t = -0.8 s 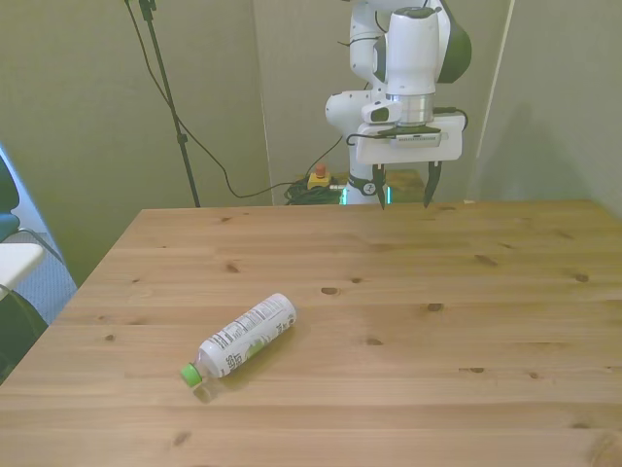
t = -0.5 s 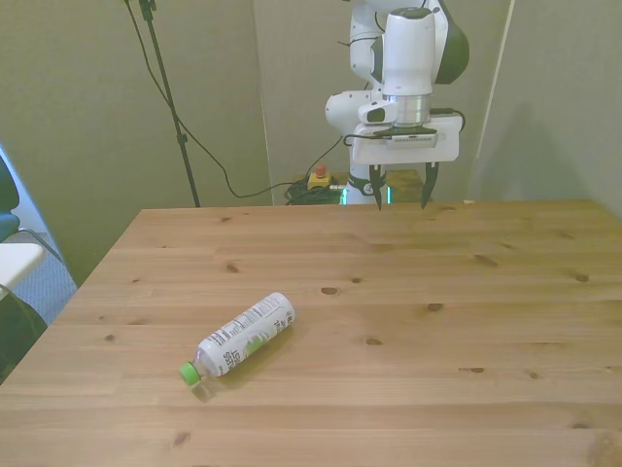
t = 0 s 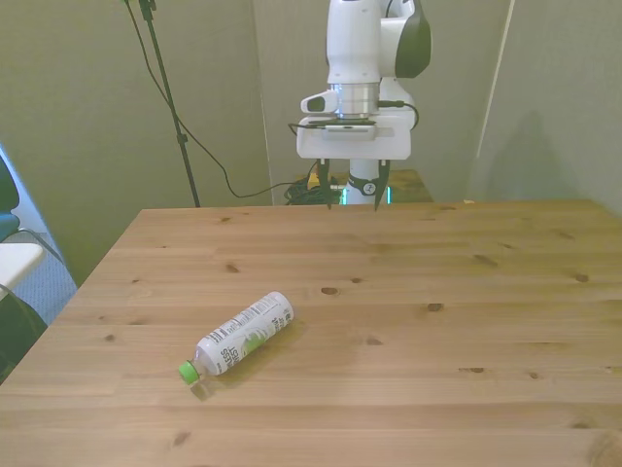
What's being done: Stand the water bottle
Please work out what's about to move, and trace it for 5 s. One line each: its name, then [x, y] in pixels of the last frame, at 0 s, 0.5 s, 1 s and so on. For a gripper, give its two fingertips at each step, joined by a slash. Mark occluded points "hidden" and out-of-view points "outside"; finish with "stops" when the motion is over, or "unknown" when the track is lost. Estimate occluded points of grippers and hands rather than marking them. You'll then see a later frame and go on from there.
white bottle with green cap: [240, 335] [240, 335] [240, 335] [240, 335] [240, 335] [240, 335] [240, 335] [244, 330] [251, 323] [258, 315] [266, 302]
robot gripper: [329, 209]/[376, 211] [275, 208]/[323, 214] [235, 246]/[280, 260] [194, 285]/[237, 306] [163, 321]/[203, 350] [165, 348]/[203, 381] [169, 359]/[204, 392] [180, 358]/[208, 385] [194, 354]/[214, 372] [208, 342]/[222, 353] [223, 297]/[241, 307]

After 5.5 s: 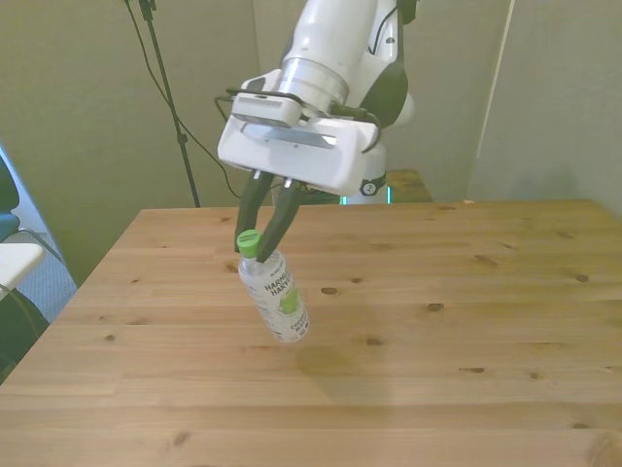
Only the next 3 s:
white bottle with green cap: [273, 290] [325, 319] [355, 339] [351, 345] [355, 342] stops
robot gripper: [237, 251]/[259, 262] [300, 279]/[326, 291] [336, 299]/[364, 312] [333, 306]/[360, 319] [321, 301]/[369, 325] [302, 249]/[366, 274] [327, 219]/[391, 235]

